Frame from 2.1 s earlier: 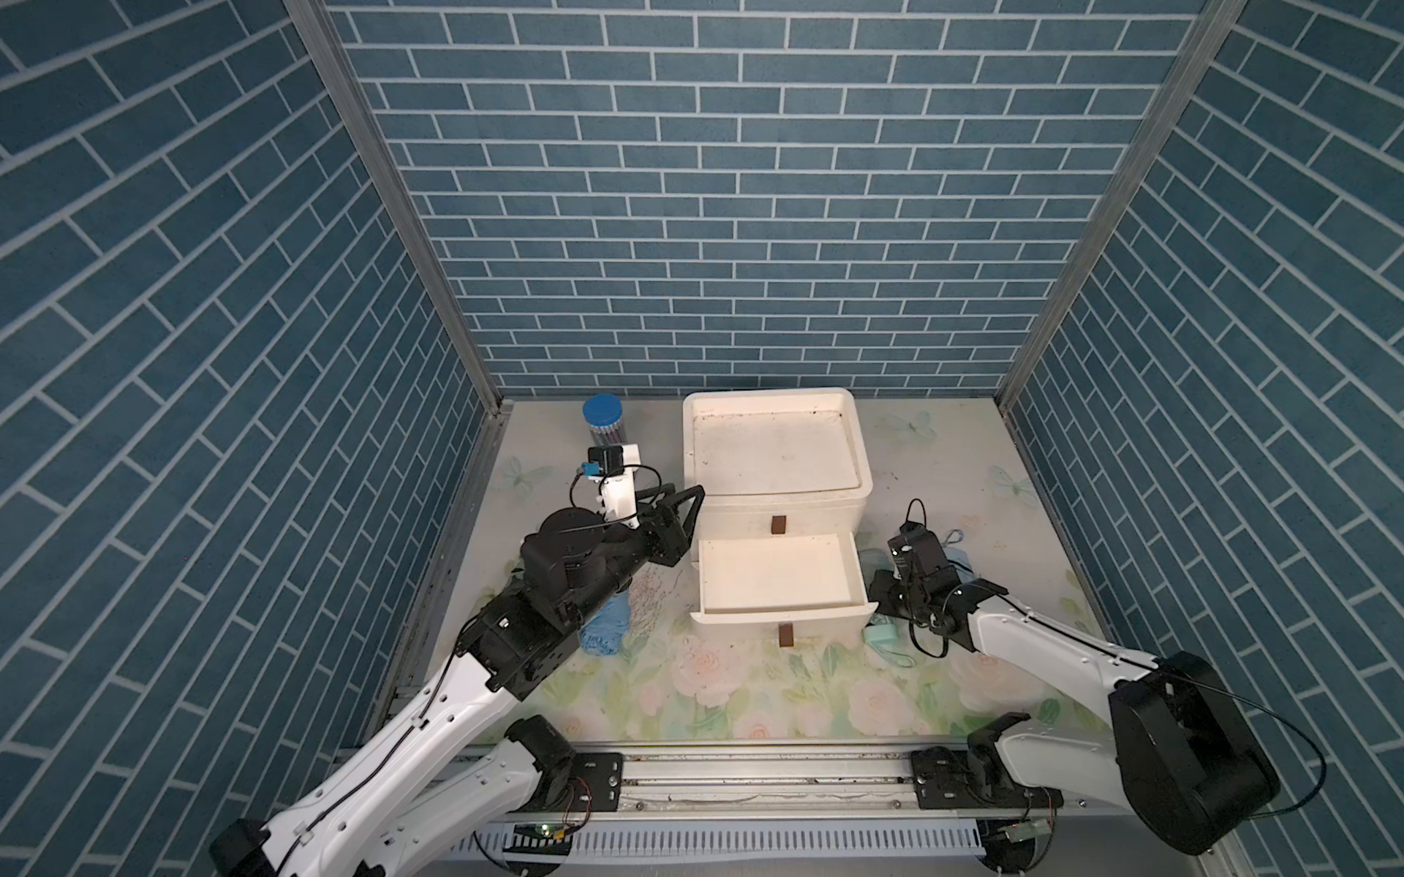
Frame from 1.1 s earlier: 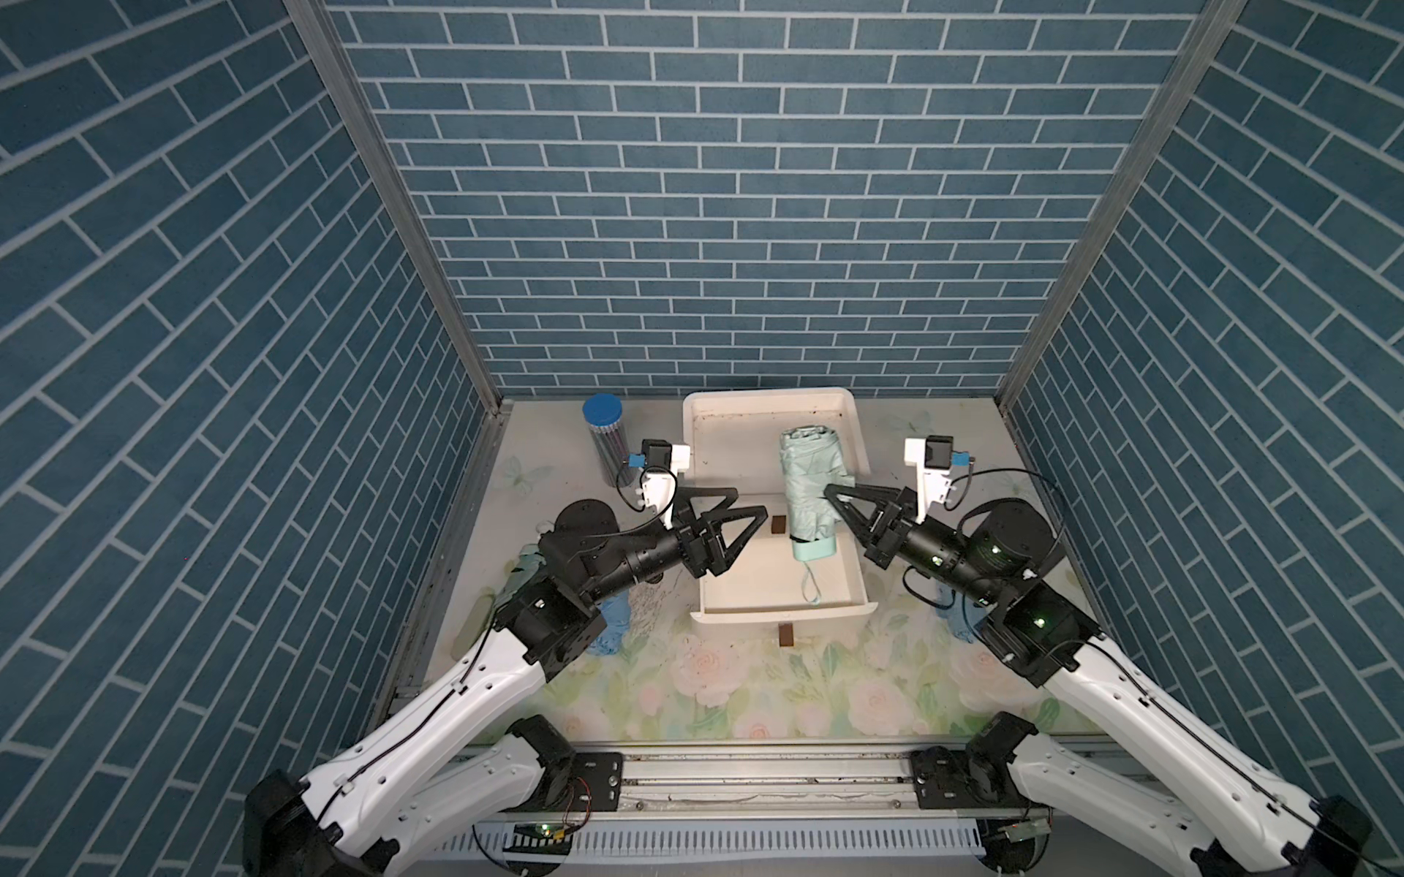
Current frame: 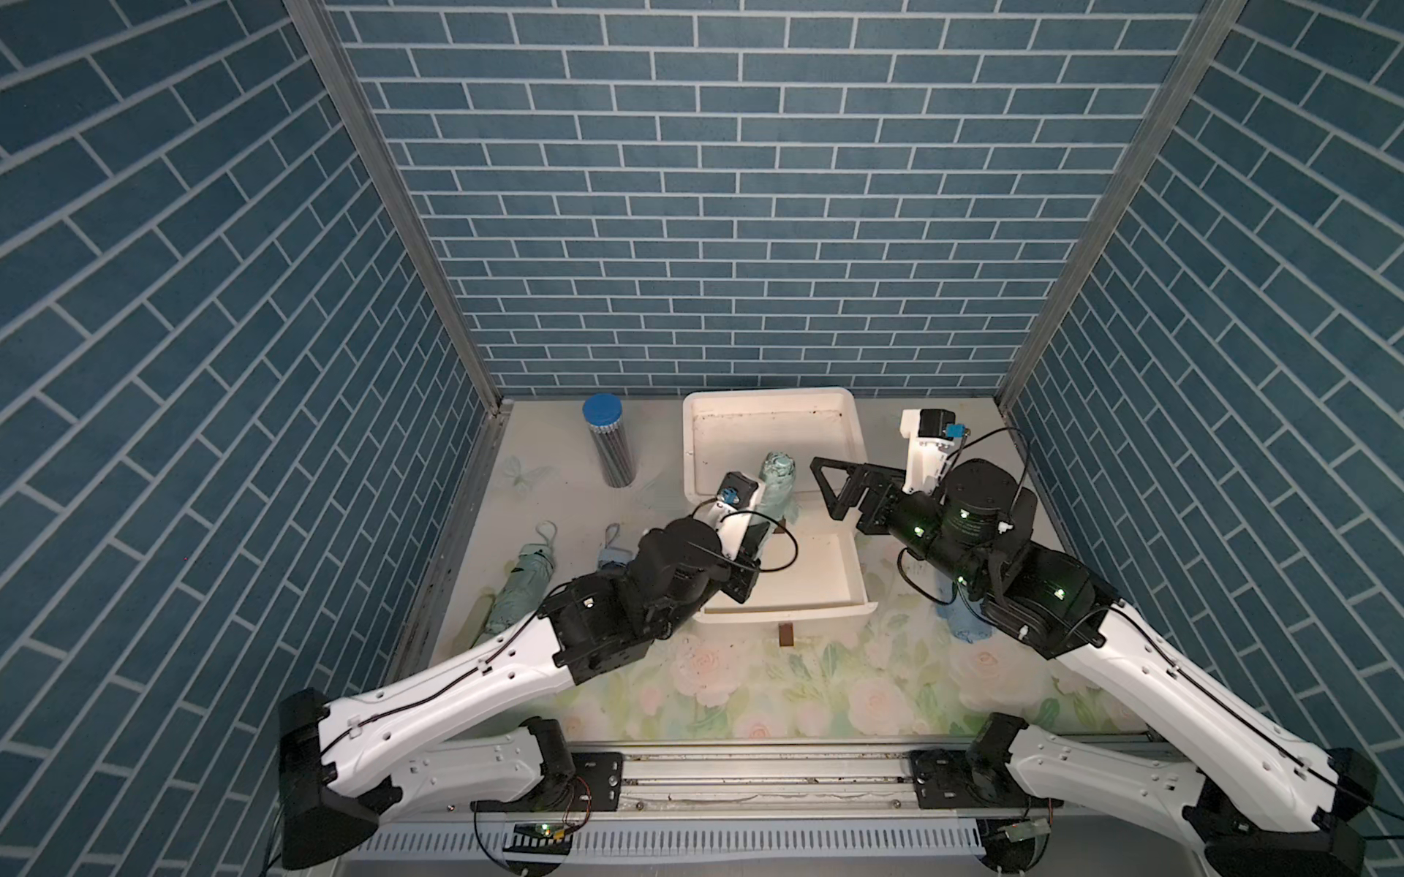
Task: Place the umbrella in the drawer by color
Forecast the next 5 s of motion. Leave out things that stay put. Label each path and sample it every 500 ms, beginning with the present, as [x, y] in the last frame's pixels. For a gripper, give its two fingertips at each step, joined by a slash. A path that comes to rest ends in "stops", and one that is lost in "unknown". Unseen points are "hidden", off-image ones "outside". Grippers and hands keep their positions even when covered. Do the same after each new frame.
mint green folded umbrella: [770, 502] [768, 539] [766, 542] [767, 542] [775, 545] [783, 568] [786, 579] stops
robot's left gripper: [751, 515]/[765, 524] [766, 539]/[778, 550] [765, 539]/[777, 550] [766, 545]/[776, 556] [761, 542]/[786, 569] [681, 491]/[736, 517] [595, 504]/[650, 493] [517, 539]/[564, 506] [503, 584]/[535, 549] [521, 580]/[554, 553] [544, 564]/[572, 544]
robot's right gripper: [813, 463]/[858, 469] [795, 488]/[828, 495] [793, 500]/[817, 507] [794, 508]/[813, 514] [806, 521]/[812, 524] [815, 558]/[821, 560] [811, 557]/[819, 560] [802, 547]/[840, 551] [809, 549]/[846, 548] stops

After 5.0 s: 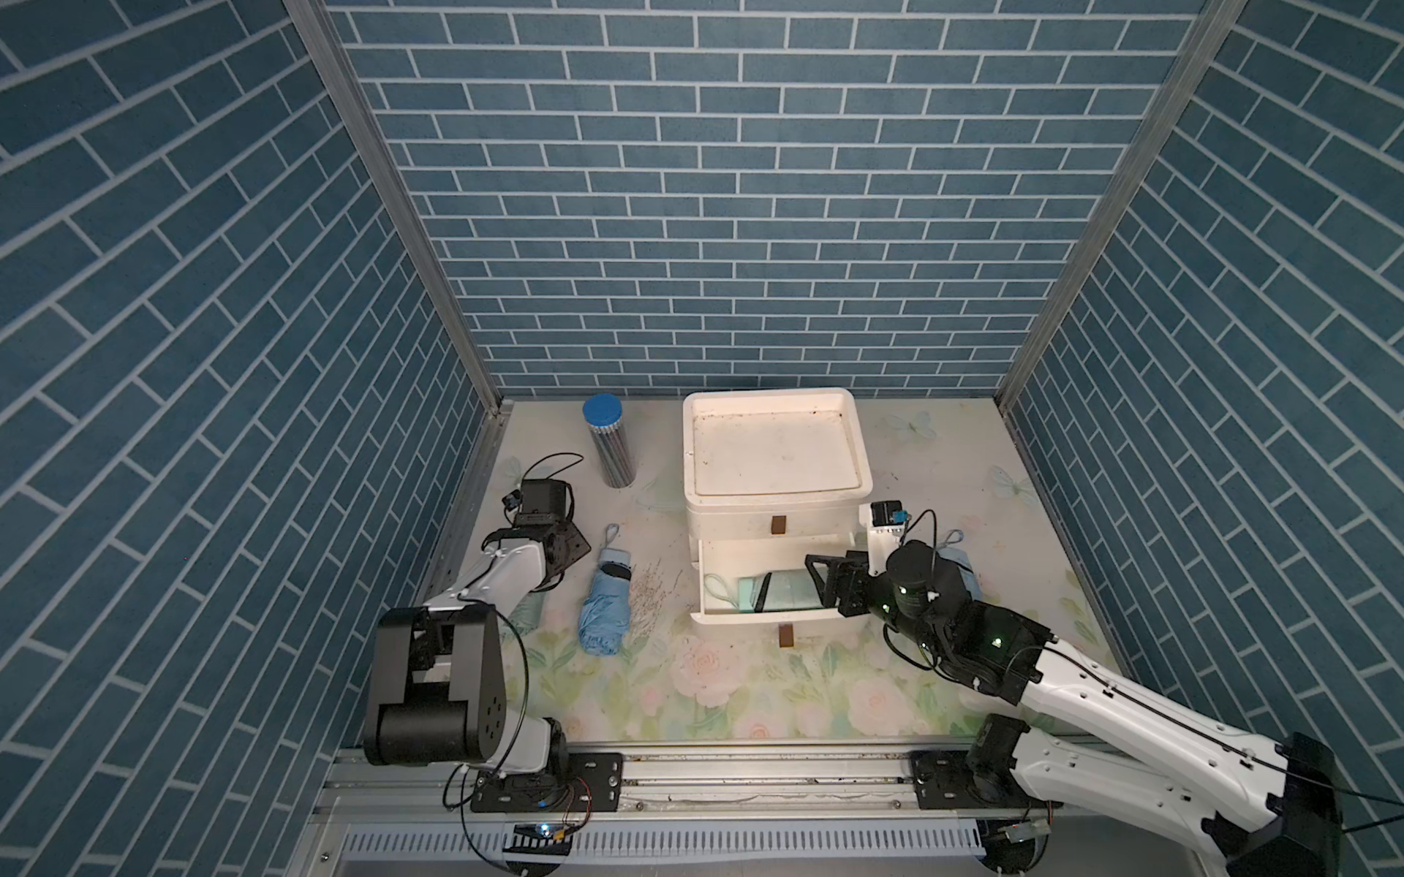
mint green folded umbrella: [522, 592] [524, 590] [535, 588] [545, 603] [550, 624] [553, 627] [548, 610] [611, 538] [674, 466] [738, 488] [760, 515]
robot's left gripper: [545, 564]/[573, 544] [514, 575]/[546, 551] [525, 570]/[545, 557] [536, 573]/[560, 555] [529, 606]/[556, 579] [538, 632]/[564, 604] [544, 609]/[552, 601] [531, 545]/[537, 540] [648, 468]/[654, 468] [712, 509]/[719, 513] [733, 531]/[739, 536]
robot's right gripper: [806, 560]/[844, 556] [805, 555]/[843, 551] [808, 549]/[846, 545] [806, 550]/[844, 547] [802, 548]/[839, 546] [799, 548]/[838, 544] [795, 549]/[833, 544] [788, 532]/[813, 528] [740, 491]/[780, 477] [738, 510]/[771, 494] [759, 503]/[784, 494]

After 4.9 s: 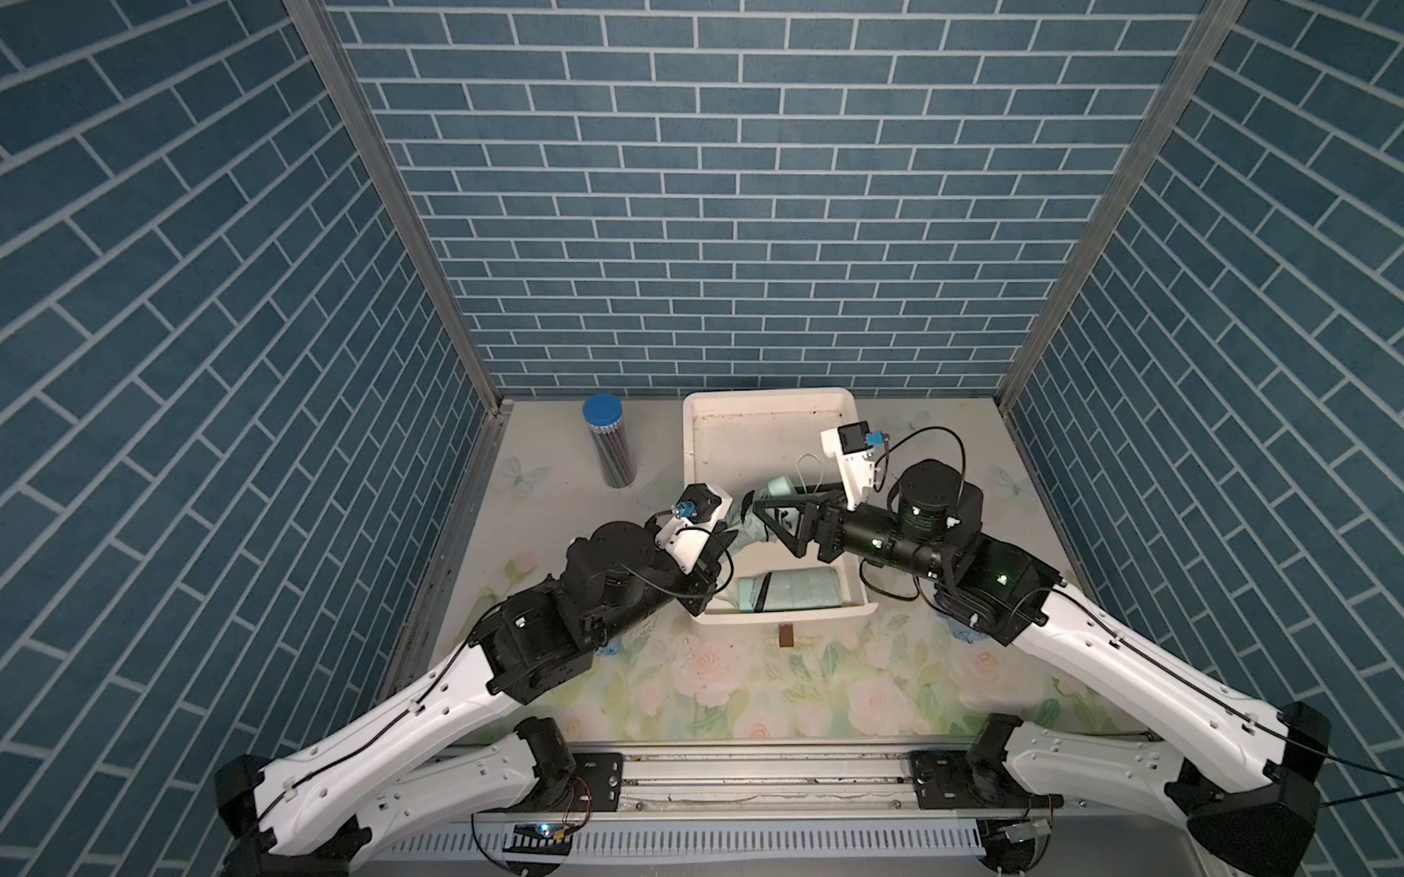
mint green folded umbrella: [759, 513] [766, 524] [777, 561] [783, 575] [778, 576] [776, 571] [774, 564] stops
robot's left gripper: [731, 528]/[736, 533] [738, 533]/[746, 541] [712, 501]/[752, 527] [683, 490]/[727, 508] [666, 485]/[713, 497] [663, 486]/[713, 497] [666, 487]/[717, 498] [665, 484]/[718, 493] [647, 467]/[701, 468] [664, 458]/[711, 457] [679, 445]/[700, 442]
robot's right gripper: [755, 506]/[784, 494] [771, 508]/[782, 504] [802, 544]/[813, 542] [806, 555]/[816, 556] [796, 550]/[807, 553] [795, 549]/[805, 553] [785, 548]/[806, 561] [802, 534]/[823, 541] [794, 563]/[796, 563] [767, 622]/[789, 608] [754, 655]/[785, 634]

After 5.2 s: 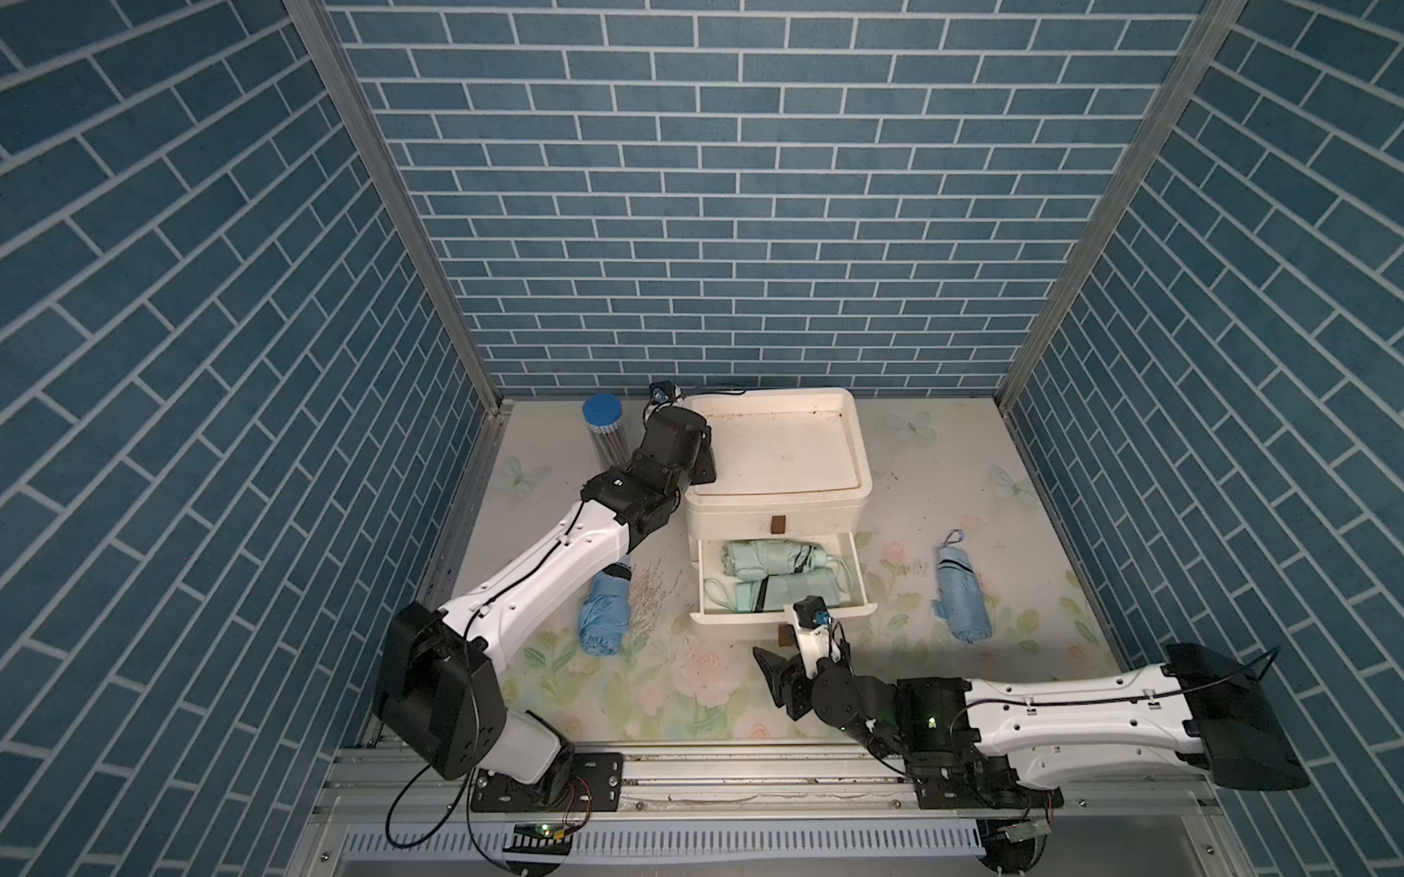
mint green folded umbrella: [788, 592] [781, 583] [776, 554] hidden hidden hidden hidden hidden hidden hidden hidden
white middle drawer: [781, 583] [774, 573] [772, 543] [772, 520] stops
robot's right gripper: [754, 652]/[785, 633] [754, 636]/[778, 625] [756, 590]/[773, 585] [770, 549]/[786, 547] [779, 580]/[802, 576] [773, 593]/[793, 592] [765, 576]/[781, 579] [760, 576]/[773, 579] [762, 577]/[771, 579] [772, 580]/[773, 580] [759, 575]/[776, 577]

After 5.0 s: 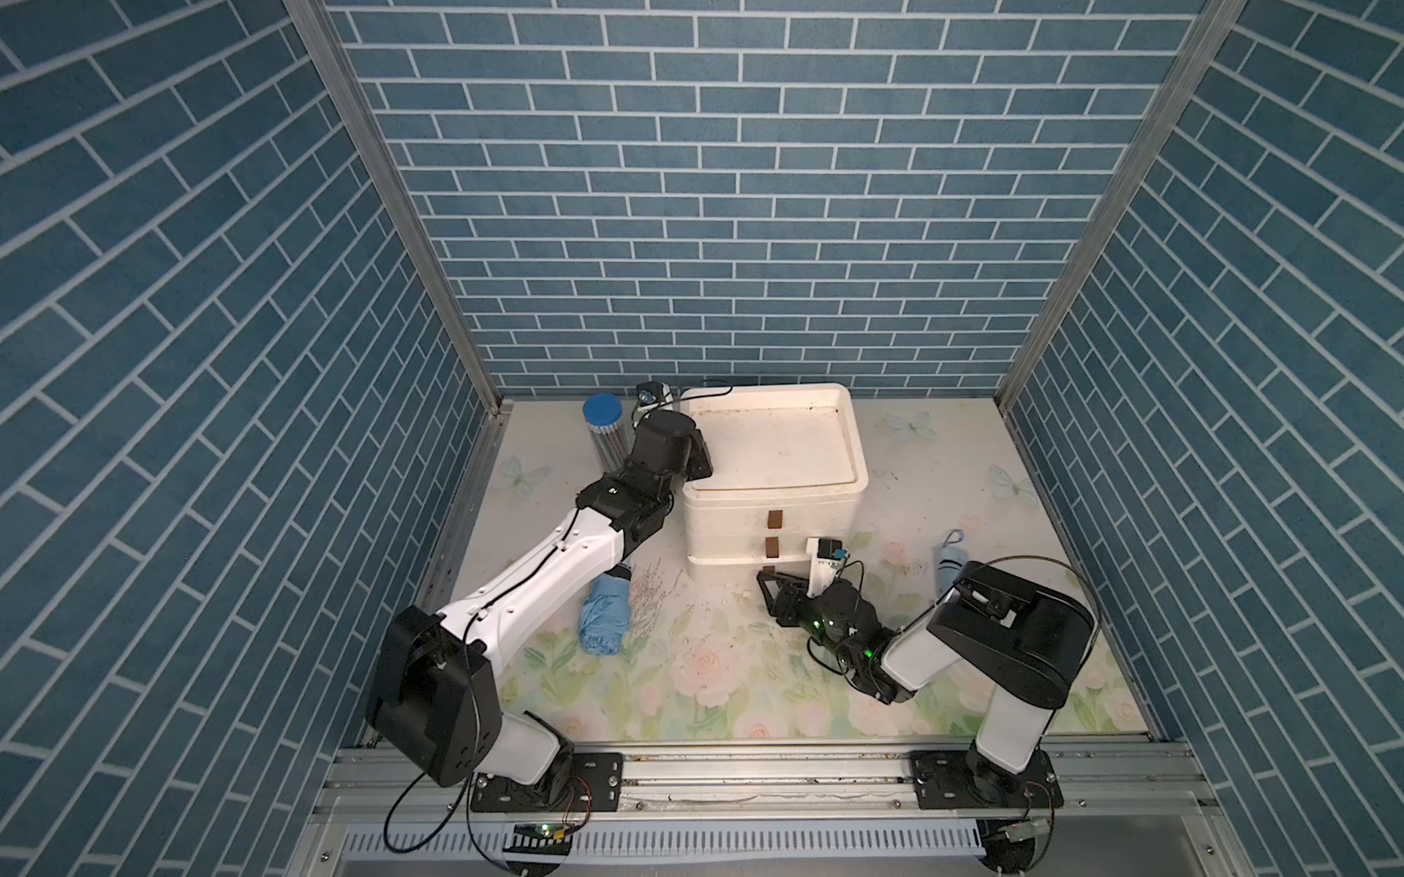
light blue folded umbrella: [959, 594] [959, 594] [959, 594] [959, 594] [959, 594] [959, 594] [959, 594] [959, 594] [952, 594] [914, 590] [906, 564]
white bottom drawer: [768, 544] [768, 544] [768, 544] [768, 555] [773, 586] stops
robot's left gripper: [684, 440]/[696, 437] [684, 440]/[697, 437] [684, 440]/[696, 437] [683, 440]/[696, 437] [683, 439]/[696, 437] [683, 440]/[696, 437] [681, 440]/[702, 435] [664, 433]/[692, 428] [668, 479]/[695, 481] [684, 481]/[708, 482] [690, 487]/[713, 489]
robot's right gripper: [759, 575]/[776, 577] [760, 577]/[774, 578] [767, 578]/[768, 578] [768, 589]/[768, 589] [774, 634]/[775, 634] [792, 676]/[793, 675] [807, 612]/[837, 611] [881, 555]/[921, 566] [938, 563]/[983, 592] [880, 579]/[925, 596] [895, 576]/[913, 583]

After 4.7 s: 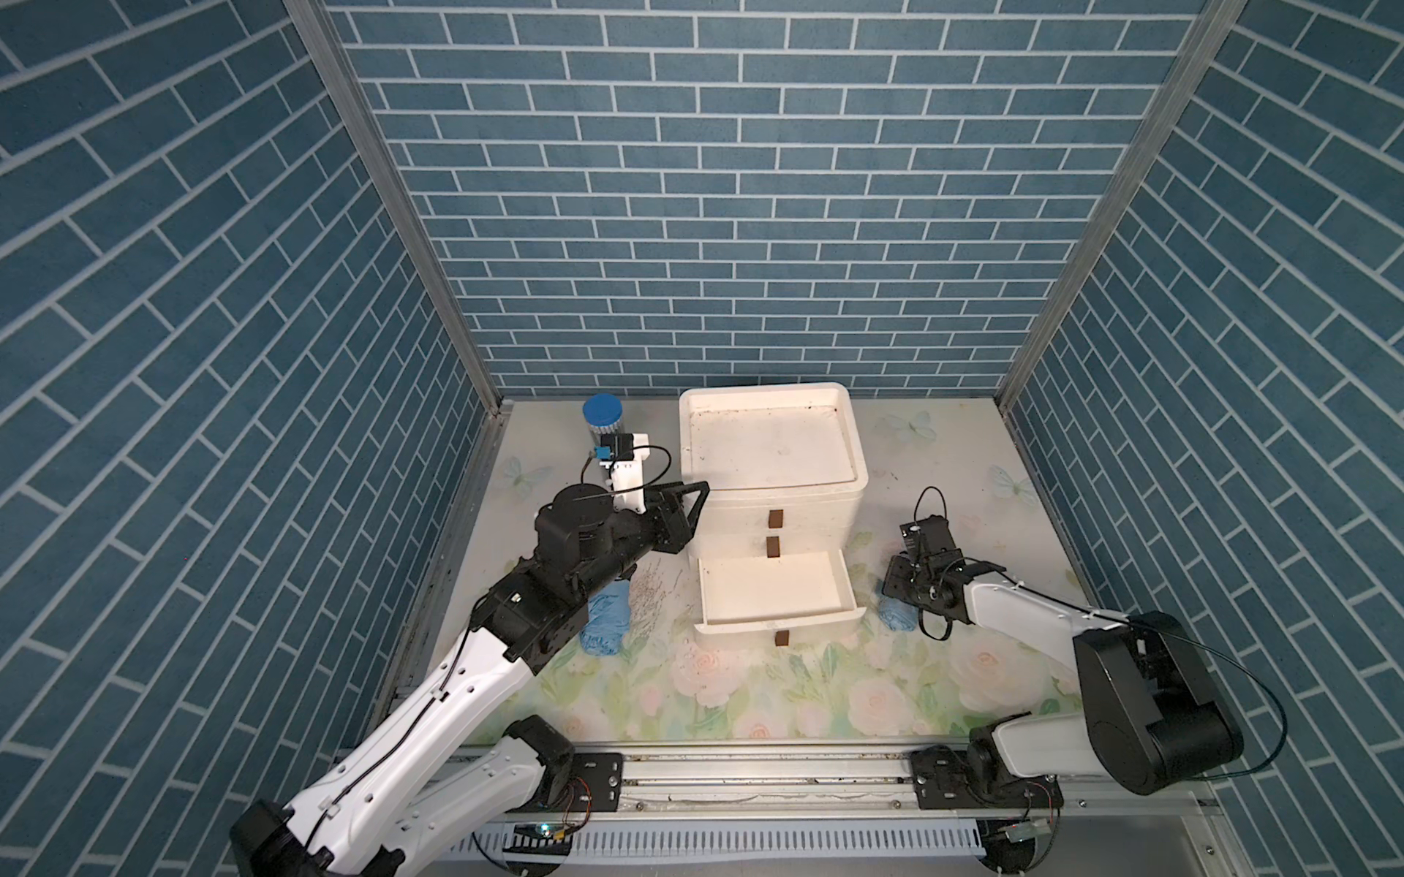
light blue folded umbrella: [902, 588] [910, 543] [876, 524] [836, 520] [828, 510] [810, 545] [804, 550] [798, 580] [803, 589] [799, 592] [784, 596]
robot's left gripper: [685, 485]/[708, 486] [711, 494]/[736, 500] [786, 525]/[810, 546] [816, 537]/[837, 561] [816, 535]/[821, 540] [784, 568]/[790, 575] [776, 566]/[781, 574] [720, 509]/[757, 528] [568, 538]/[615, 515] [568, 584]/[613, 554] [576, 604]/[619, 573]
robot's right gripper: [889, 579]/[917, 589] [895, 551]/[913, 559] [870, 511]/[875, 510] [829, 517]/[827, 509] [822, 481]/[838, 479] [813, 499]/[840, 497] [815, 520]/[825, 520] [823, 568]/[832, 568] [825, 581]/[833, 581] [828, 579]/[838, 579] [800, 593]/[810, 593]

